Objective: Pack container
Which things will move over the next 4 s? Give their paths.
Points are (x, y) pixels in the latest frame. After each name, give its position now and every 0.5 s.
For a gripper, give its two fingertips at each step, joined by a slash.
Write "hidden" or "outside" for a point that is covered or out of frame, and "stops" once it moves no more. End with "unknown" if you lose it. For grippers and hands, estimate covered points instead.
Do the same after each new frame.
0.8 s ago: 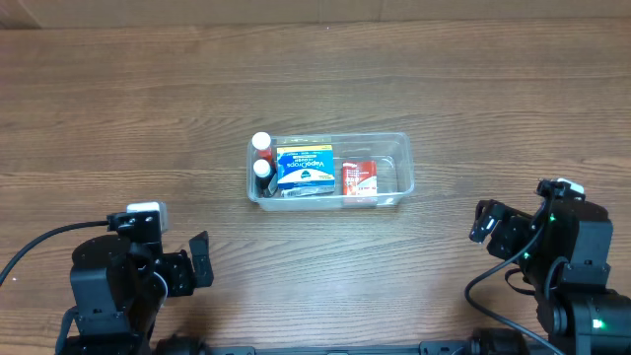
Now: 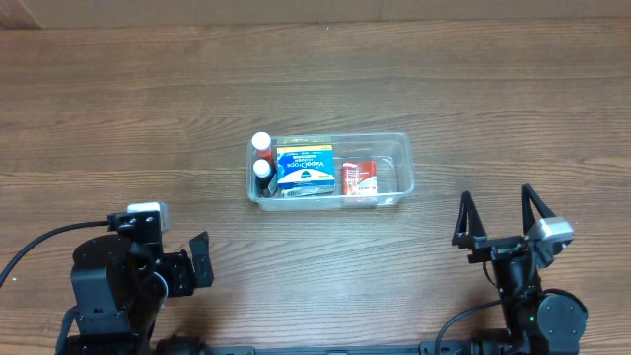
robot's left gripper: (147, 242)/(205, 236) (147, 242)/(205, 236) (147, 242)/(205, 236) (147, 242)/(205, 236) (153, 224)/(209, 221) (145, 205)/(201, 201) (151, 213)/(204, 208) stops
robot's right gripper: (467, 194)/(523, 187) (446, 204)/(500, 196) stops

